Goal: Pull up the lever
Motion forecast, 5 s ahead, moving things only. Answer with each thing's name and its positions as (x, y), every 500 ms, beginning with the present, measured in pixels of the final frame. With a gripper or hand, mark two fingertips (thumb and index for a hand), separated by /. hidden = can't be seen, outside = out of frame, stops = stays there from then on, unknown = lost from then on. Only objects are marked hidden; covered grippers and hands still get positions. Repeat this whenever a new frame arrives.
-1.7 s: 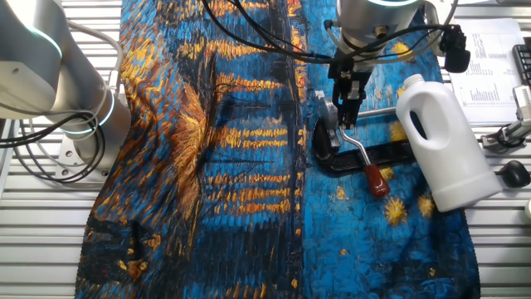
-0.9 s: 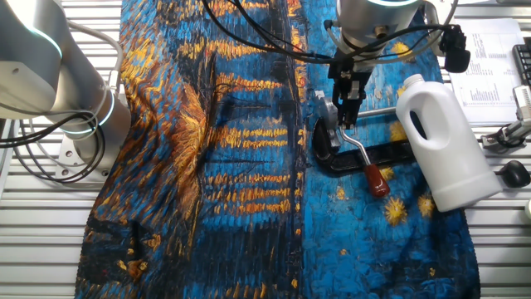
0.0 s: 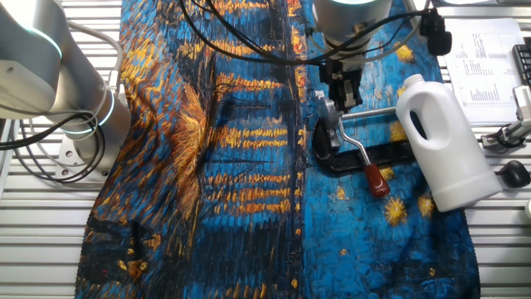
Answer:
gripper: (336, 94)/(341, 113) (339, 104)/(340, 104) (339, 104)/(339, 104) (339, 104)/(339, 104) (339, 104)/(339, 104) (339, 104)/(339, 104) (339, 110)/(339, 110) (341, 125)/(341, 125) (347, 134)/(347, 134) (350, 137)/(350, 137) (351, 137)/(351, 137)

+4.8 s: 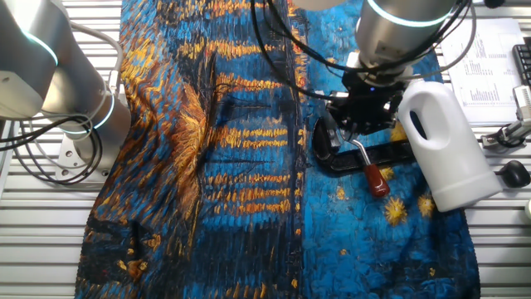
gripper: (350, 137)/(350, 137) (352, 136)/(352, 136) (354, 138)/(354, 138) (365, 157)/(365, 157) (375, 179)/(375, 179) (378, 187)/(378, 187) (382, 202)/(382, 202) (387, 208)/(387, 208) (391, 213)/(391, 213) (392, 210)/(392, 210) (394, 205)/(394, 205)

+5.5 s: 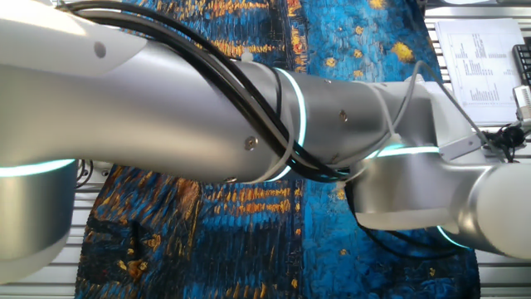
human hand: outside outside outside outside outside outside (464, 105)/(455, 98) (457, 103)/(443, 98) (459, 111)/(449, 103) stops
gripper: (392, 205)/(392, 205) (391, 202)/(391, 202) (389, 200)/(389, 200) (388, 197)/(388, 197) (386, 197)/(386, 197) (385, 196)/(385, 196) (385, 196)/(385, 196) (385, 196)/(385, 196) (384, 196)/(384, 196) (382, 195)/(382, 195) (381, 193)/(381, 193)

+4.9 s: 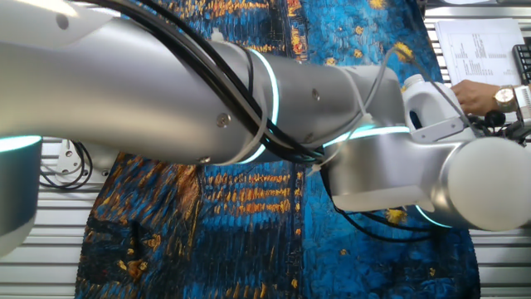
gripper: (381, 194)/(381, 194) (381, 192)/(381, 192) (381, 188)/(381, 188) (386, 193)/(386, 193) (379, 197)/(379, 197) (375, 194)/(375, 194) (378, 192)/(378, 192) (387, 184)/(387, 184) (377, 173)/(384, 171) (371, 172)/(388, 167) (365, 172)/(382, 167)

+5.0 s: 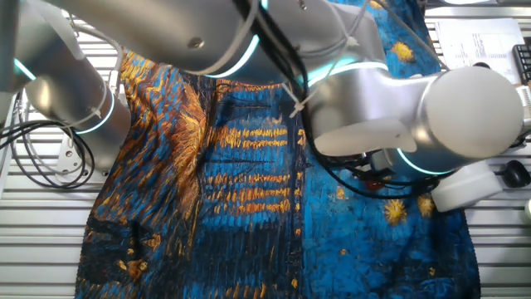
gripper: (364, 172)/(381, 167) (366, 170)/(383, 165) (364, 172)/(380, 166) (361, 173)/(377, 168) (361, 172)/(374, 169) (362, 170)/(375, 166) (363, 168)/(375, 165) (363, 165)/(376, 162) (364, 160)/(377, 158) (363, 160)/(378, 156) (356, 154)/(388, 146)

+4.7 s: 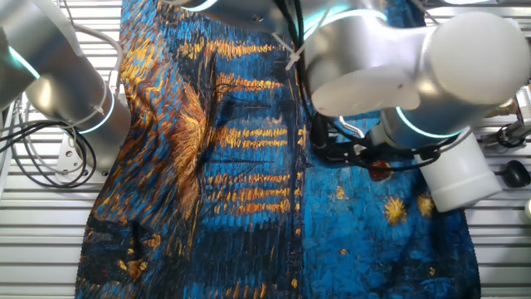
gripper: (360, 158)/(381, 152) (356, 155)/(389, 149) (377, 173)/(386, 171) (388, 190)/(388, 190) (388, 193)/(388, 193) (389, 190)/(389, 190) (384, 183)/(384, 183) (382, 184)/(382, 184) (381, 183)/(381, 183) (381, 181)/(381, 181) (382, 175)/(382, 175)

